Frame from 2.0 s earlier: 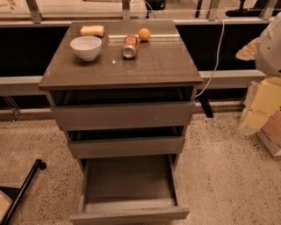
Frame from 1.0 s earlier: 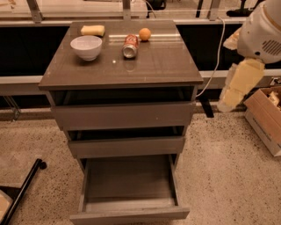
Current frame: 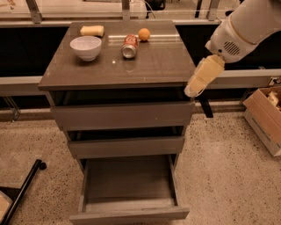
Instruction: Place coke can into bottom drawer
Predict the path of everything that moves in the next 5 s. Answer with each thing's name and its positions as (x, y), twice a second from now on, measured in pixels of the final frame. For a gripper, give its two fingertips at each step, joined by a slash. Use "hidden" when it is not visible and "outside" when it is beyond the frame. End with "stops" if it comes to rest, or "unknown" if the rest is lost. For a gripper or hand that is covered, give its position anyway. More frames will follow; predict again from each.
red coke can: (130, 46) (130, 46) (130, 46) (130, 46) (130, 46) (130, 46) (130, 46) (130, 46) (130, 46) (132, 46) (137, 45)
robot gripper with yellow fingers: (189, 94)/(188, 90) (173, 88)/(172, 84) (169, 88)/(168, 84) (149, 87)/(148, 84) (141, 86)/(140, 83) (135, 80)/(134, 76) (122, 66)/(122, 62) (111, 59)/(113, 56) (105, 54)/(109, 50) (116, 50)/(121, 44) (125, 50)/(131, 43)

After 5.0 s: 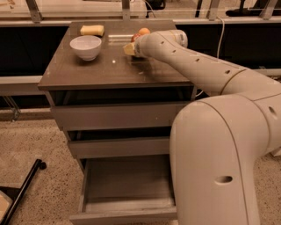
red coke can: (137, 45) (143, 52) (149, 58) (155, 83) (163, 96) (164, 106) (159, 124) (156, 152) (150, 162) (146, 165) (143, 170)
robot gripper with yellow fingers: (125, 50)/(131, 43) (133, 58)/(138, 48) (140, 65)/(144, 53) (147, 93)/(151, 77) (156, 107)/(160, 90) (157, 116)/(161, 99) (154, 134)/(157, 119) (152, 160)/(154, 148) (148, 169)/(149, 159) (144, 172)/(144, 162) (141, 175)/(142, 166)

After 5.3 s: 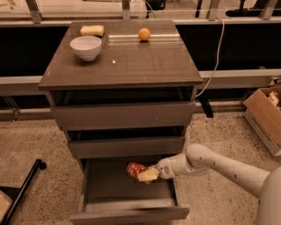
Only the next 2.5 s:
red coke can: (140, 173) (136, 176) (133, 178) (132, 181) (132, 184) (133, 185)
robot gripper with yellow fingers: (139, 178)/(140, 169) (134, 180)/(135, 172) (131, 182)/(132, 175) (130, 185)/(131, 178) (129, 187)/(130, 180) (128, 189)/(130, 181)

